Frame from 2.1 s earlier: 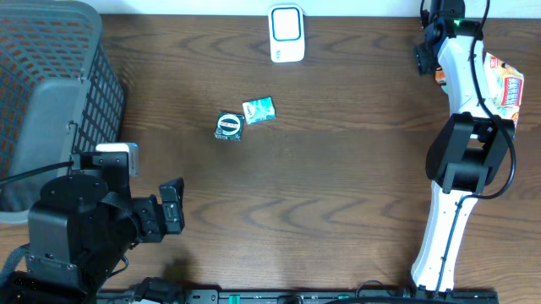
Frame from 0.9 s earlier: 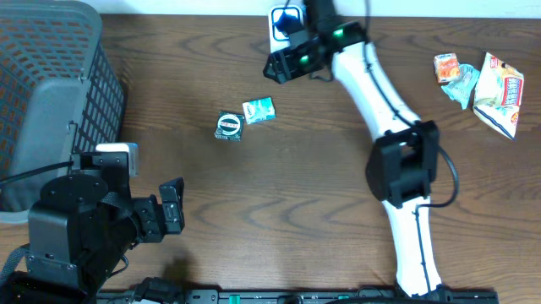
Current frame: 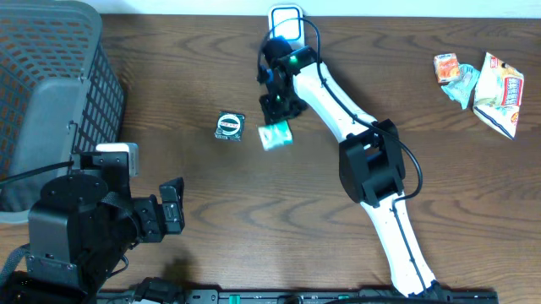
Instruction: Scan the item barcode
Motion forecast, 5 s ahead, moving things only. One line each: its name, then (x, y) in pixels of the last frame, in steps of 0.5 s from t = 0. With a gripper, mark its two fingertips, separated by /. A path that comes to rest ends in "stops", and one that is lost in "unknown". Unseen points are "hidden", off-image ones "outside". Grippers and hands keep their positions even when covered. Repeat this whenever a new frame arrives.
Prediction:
teal and white tissue pack: (276, 135) (281, 145) (281, 145) (281, 145) (281, 145) (278, 147) (276, 148) (273, 152) stops
robot's right gripper: (270, 125)/(281, 122) (284, 122)/(304, 113) (294, 119)/(301, 116) (326, 111)/(326, 111) (317, 115)/(317, 115) (293, 148)/(293, 148) (286, 139)/(286, 139) (286, 142)/(286, 142) (294, 162)/(294, 162) (291, 131)/(291, 131) (282, 161)/(282, 161)

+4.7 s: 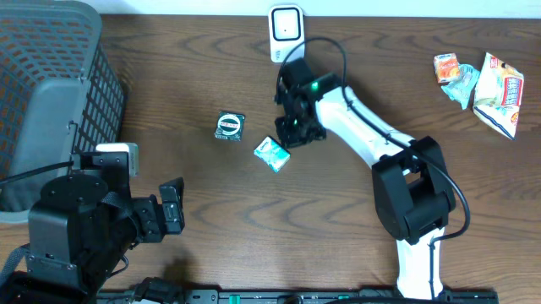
teal and white tissue pack: (272, 154) (270, 156) (268, 158) (267, 159) (267, 159) (267, 159) (266, 159) (283, 145) (310, 119) (321, 105) (324, 99)
robot's right gripper: (287, 143)/(287, 143) (285, 168)/(285, 168) (296, 138)/(304, 137) (281, 126)/(315, 121) (267, 145)/(290, 142) (264, 154)/(278, 152) (265, 157)/(271, 156) (279, 148)/(279, 148) (313, 117)/(313, 117) (322, 105)/(322, 105) (325, 95)/(325, 95)

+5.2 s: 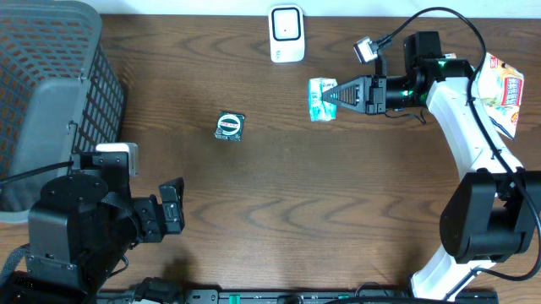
teal and white tissue pack: (322, 100) (315, 103) (313, 104) (313, 104) (310, 106) (307, 108) (297, 122) (304, 84) (296, 46) (285, 22) (278, 14)
robot's right gripper: (323, 96)/(323, 96) (317, 99)/(317, 99) (314, 100)/(314, 100) (314, 100)/(314, 100) (312, 101)/(312, 101) (308, 104)/(308, 104) (299, 117)/(299, 117) (309, 74)/(309, 74) (303, 13)/(303, 13) (297, 7)/(297, 7) (288, 21)/(288, 21)

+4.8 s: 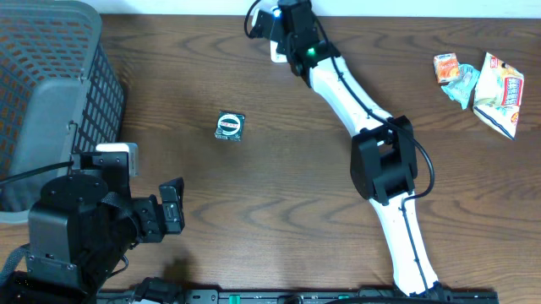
teal and white tissue pack: (278, 14) (279, 14) (395, 40) (476, 87) stops
dark square packet with white ring: (229, 126) (229, 126) (229, 126) (229, 126) (229, 126) (229, 126) (229, 126) (229, 126) (235, 127) (245, 130) (254, 133)
robot's right gripper: (290, 21)/(290, 21) (297, 15)/(297, 15) (420, 29)/(420, 29) (471, 64)/(501, 70) (417, 47)/(450, 60) (315, 62)/(342, 68) (236, 88)/(271, 88) (214, 105)/(252, 104) (215, 122)/(247, 120) (224, 128)/(252, 127) (250, 134)/(272, 131)

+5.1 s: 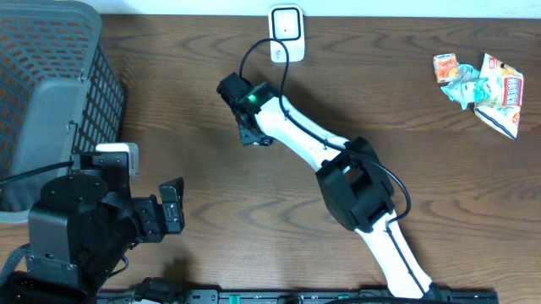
dark square packet with white ring: (256, 133) (266, 135) (270, 134) (270, 135) hidden hidden hidden hidden hidden (382, 28) (417, 70)
robot's right gripper: (255, 137)/(277, 133) (252, 140)/(287, 128) (260, 132)/(282, 125) (259, 139)/(280, 130) (268, 93)/(287, 88) (279, 18)/(300, 15) outside (279, 4)/(298, 0) (279, 11)/(298, 8) (314, 7)/(335, 6) (441, 51)/(471, 58)

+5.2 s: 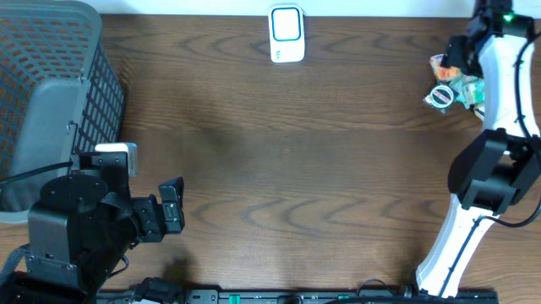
robot's right gripper: (456, 65)/(493, 76) (449, 52)/(493, 70) (417, 52)/(470, 64) (419, 101)/(476, 109) (414, 186)/(467, 190) (414, 246)/(465, 246) (401, 262)/(444, 265) (405, 258)/(450, 262) (395, 191)/(443, 181) (393, 180)/(443, 169) (403, 180)/(456, 169)

